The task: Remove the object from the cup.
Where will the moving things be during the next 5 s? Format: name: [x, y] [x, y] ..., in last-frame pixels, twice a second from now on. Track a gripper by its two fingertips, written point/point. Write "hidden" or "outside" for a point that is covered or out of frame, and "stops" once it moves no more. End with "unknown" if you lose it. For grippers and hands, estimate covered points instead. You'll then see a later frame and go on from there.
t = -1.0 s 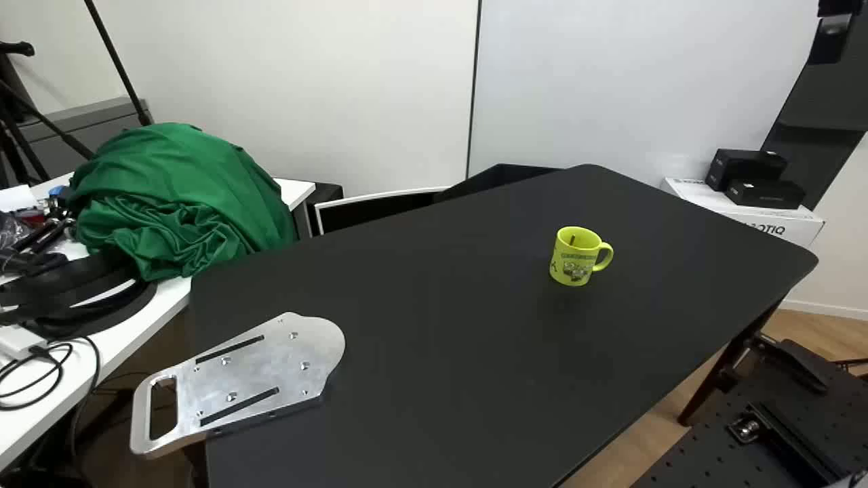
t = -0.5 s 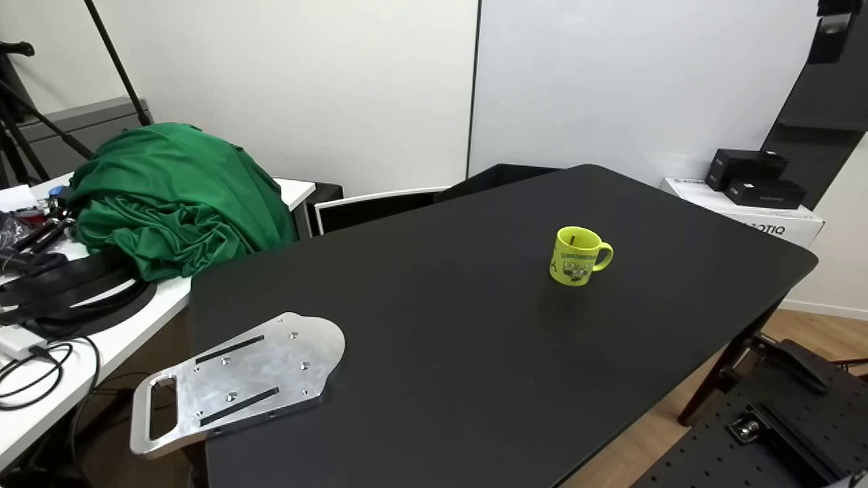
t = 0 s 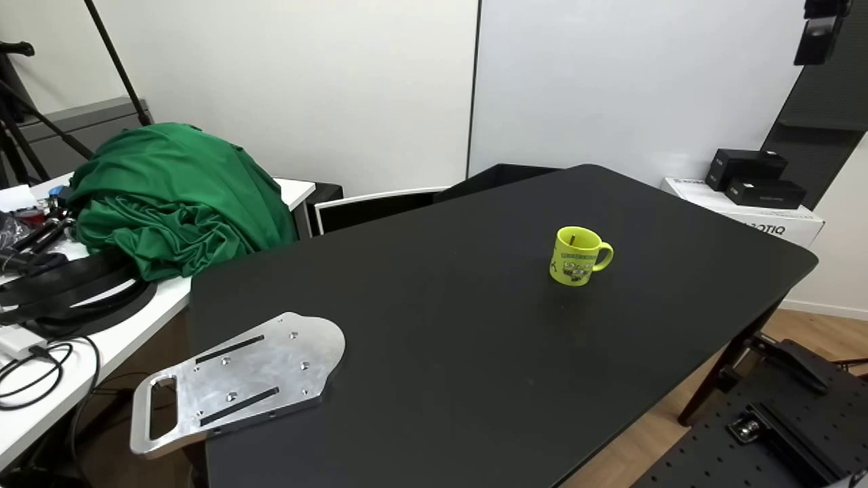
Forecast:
gripper: [814, 57]/[807, 62] [734, 85]/[705, 88] [658, 105]/[611, 104] [613, 120]/[561, 115] [591, 157]/[541, 151] [595, 191]/[546, 185] [618, 221]/[569, 217] [620, 231]/[571, 228] [607, 237]/[560, 232] [598, 241]/[551, 236] [581, 249]/[556, 246]

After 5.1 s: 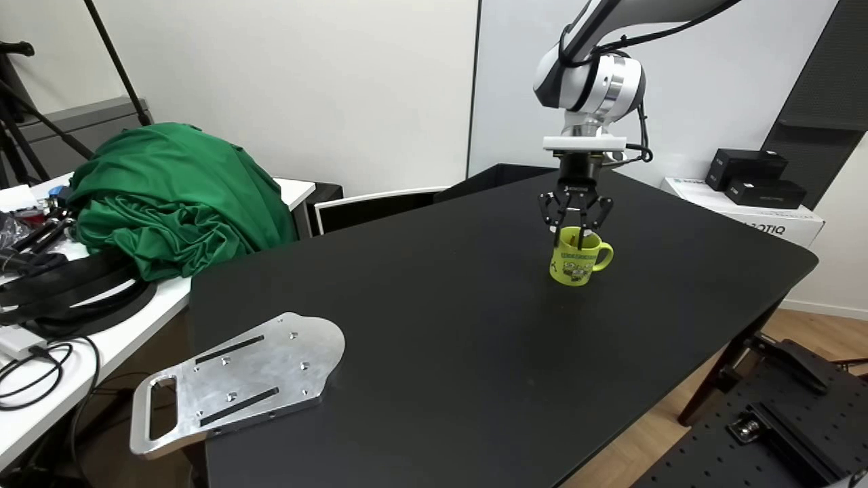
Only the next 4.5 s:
thin orange hex key: [568, 256] [565, 252] [561, 220] [552, 184] [523, 197] [491, 226] [475, 242] [474, 256] [475, 268] [477, 279]
gripper: [579, 249]/[558, 247] [568, 244]/[563, 243] [565, 209]/[559, 208] [569, 161]/[563, 160] [543, 192]/[537, 192] [507, 242]/[503, 242] [490, 256]/[486, 257] [489, 273]/[485, 274] [492, 287]/[488, 288] [500, 287]/[484, 292]

